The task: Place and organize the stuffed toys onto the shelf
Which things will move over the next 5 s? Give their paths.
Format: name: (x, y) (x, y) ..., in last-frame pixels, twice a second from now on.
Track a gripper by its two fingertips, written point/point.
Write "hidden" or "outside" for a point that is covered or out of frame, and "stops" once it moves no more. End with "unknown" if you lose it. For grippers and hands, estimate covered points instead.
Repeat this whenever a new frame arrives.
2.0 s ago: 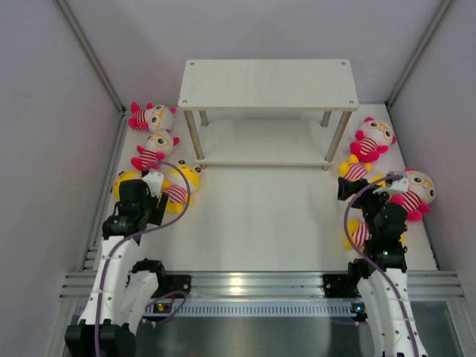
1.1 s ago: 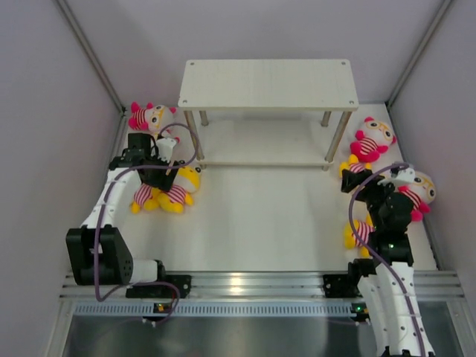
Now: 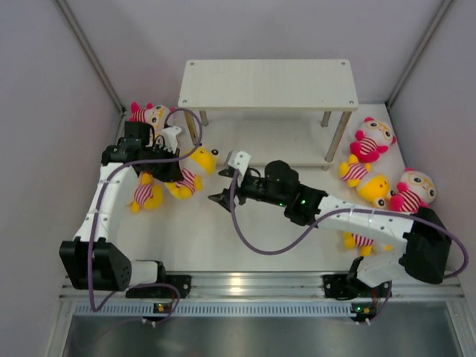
yellow frog plush in striped shirt: (193, 171) (196, 170) (197, 174) (214, 179) (253, 80) (316, 67) (320, 67) stops
robot's left gripper: (183, 178)/(183, 178) (186, 180)/(186, 180) (185, 180)/(185, 180) (149, 157)/(172, 165) (137, 157)/(162, 165) (142, 160)/(166, 169) (145, 161)/(168, 169) (149, 168)/(171, 176) (152, 170)/(174, 178) stops
robot's right gripper: (209, 196)/(218, 174) (185, 198)/(197, 176) (191, 187)/(192, 186) (213, 189)/(214, 188) (255, 105)/(255, 104) (321, 78)/(321, 76) (324, 89)/(331, 74) (341, 87)/(372, 64) (359, 150)/(383, 162) (343, 163)/(364, 174) (354, 166)/(357, 167)

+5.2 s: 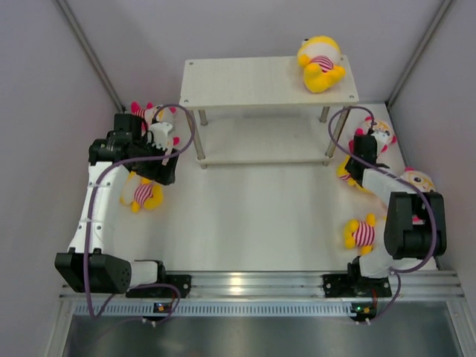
yellow frog plush in striped shirt: (363, 176) (364, 122) (351, 26) (264, 60) (242, 80) (238, 83) (237, 83) (257, 73) (271, 67) (266, 70) (270, 68)
robot's right gripper: (356, 167)/(356, 167) (391, 139)/(392, 140) (336, 40)/(336, 39) (243, 89)/(244, 87) (243, 86)/(252, 66) (227, 113)/(250, 86) (226, 99)/(242, 89) (261, 75)/(263, 73) (260, 85)/(261, 82) (272, 78)/(274, 76) (272, 85)/(285, 65)

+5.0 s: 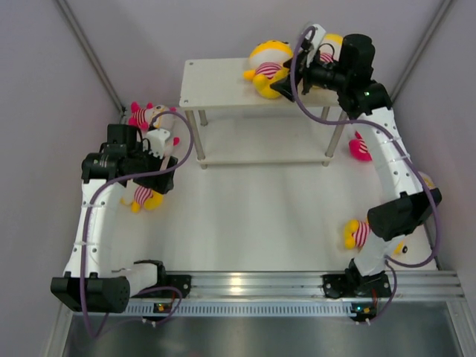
robot's left gripper: (151, 176)/(173, 186) (151, 176)/(173, 186) (151, 176)/(173, 186) (151, 176)/(173, 186) (151, 177)/(173, 187) (150, 178)/(173, 188) (149, 178)/(171, 188) (129, 207)/(150, 212) (129, 209)/(149, 215) (149, 207)/(149, 207) (135, 195)/(146, 198)
robot's right gripper: (271, 85)/(283, 66) (323, 68)/(348, 67) (319, 76)/(338, 81) (326, 73)/(330, 73) (335, 84)/(337, 83) (334, 84)/(336, 83) (330, 92)/(344, 83) (340, 92)/(368, 77) (339, 99)/(367, 85) (340, 101)/(368, 87) (342, 103)/(371, 88)

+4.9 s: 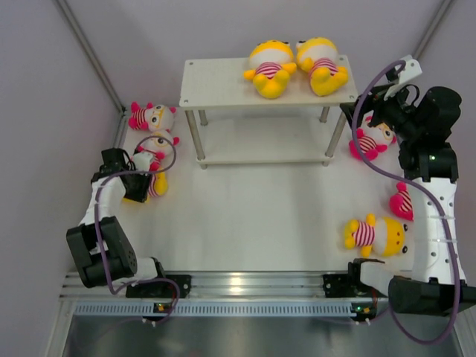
yellow frog plush in striped shirt: (270, 68) (270, 68) (270, 68) (270, 68) (270, 68) (270, 68) (270, 68) (270, 68) (270, 68) (271, 68) (279, 67)
yellow frog plush in striped shirt: (141, 187) (139, 186) (138, 185) (150, 174) (170, 179) (171, 182) (173, 185) (177, 179) (184, 145) (196, 77) (226, 68)
robot's left gripper: (137, 195)/(146, 198) (119, 185)/(142, 187) (133, 189)/(134, 189) (142, 175)/(143, 175) (161, 180)/(162, 181) (164, 181)/(164, 181) (164, 183)/(165, 183) (144, 170)/(161, 176) (105, 157)/(133, 160) (106, 160)/(134, 163) (110, 160)/(138, 164)
robot's right gripper: (342, 103)/(371, 88) (341, 106)/(370, 91) (341, 107)/(369, 92) (272, 151)/(283, 116) (191, 198)/(186, 170) (183, 200)/(178, 174) (182, 192)/(181, 190) (187, 184)/(187, 183) (185, 135)/(185, 133) (198, 85)/(198, 84) (232, 76)/(232, 74)

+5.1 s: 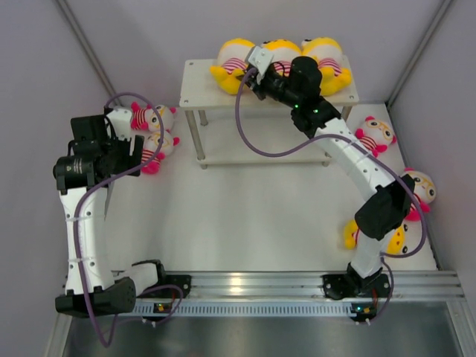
yellow frog plush in striped shirt: (376, 236) (376, 236) (376, 236) (376, 236) (376, 236) (373, 236) (348, 223) (286, 200) (209, 182) (191, 174) (190, 178)
robot's left gripper: (110, 160)/(138, 164) (113, 160)/(140, 164) (116, 161)/(143, 165) (123, 165)/(148, 170) (128, 164)/(153, 170) (131, 164)/(155, 170) (133, 163)/(156, 170) (149, 168)/(170, 178) (160, 159)/(181, 173) (160, 154)/(182, 165) (164, 157)/(184, 167)
robot's right gripper: (238, 75)/(239, 74) (245, 79)/(249, 72) (242, 84)/(261, 53) (333, 96)/(371, 96) (338, 195)/(364, 207) (347, 211)/(367, 229) (345, 217)/(346, 218) (266, 208)/(267, 207) (202, 187)/(202, 186) (185, 179)/(186, 178) (184, 180)/(185, 179)

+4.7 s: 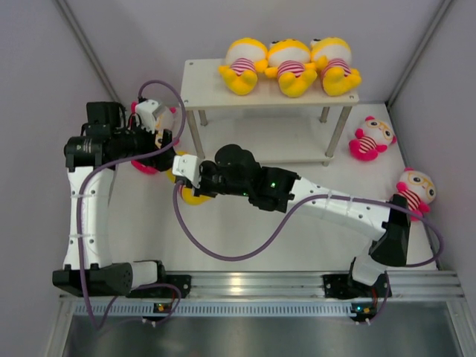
yellow frog plush in striped shirt: (189, 177) (192, 179) (193, 168) (192, 169) (184, 157) (184, 154) (184, 154) (179, 144) (165, 105) (182, 87) (197, 75)
robot's left gripper: (160, 151)/(180, 160) (165, 156)/(186, 166) (169, 154)/(185, 165) (180, 156)/(184, 159) (179, 151)/(179, 151) (176, 142)/(176, 142) (175, 141)/(175, 141) (171, 140)/(172, 141) (130, 120)/(155, 130) (130, 111)/(159, 120) (148, 110)/(173, 118)
robot's right gripper: (184, 181)/(184, 180) (185, 179)/(185, 178) (187, 170)/(188, 169) (186, 170)/(187, 169) (200, 173)/(209, 148) (210, 185)/(215, 155) (197, 186)/(200, 160) (194, 167)/(194, 166) (192, 117)/(192, 115) (200, 97)/(200, 96) (214, 84)/(215, 83)

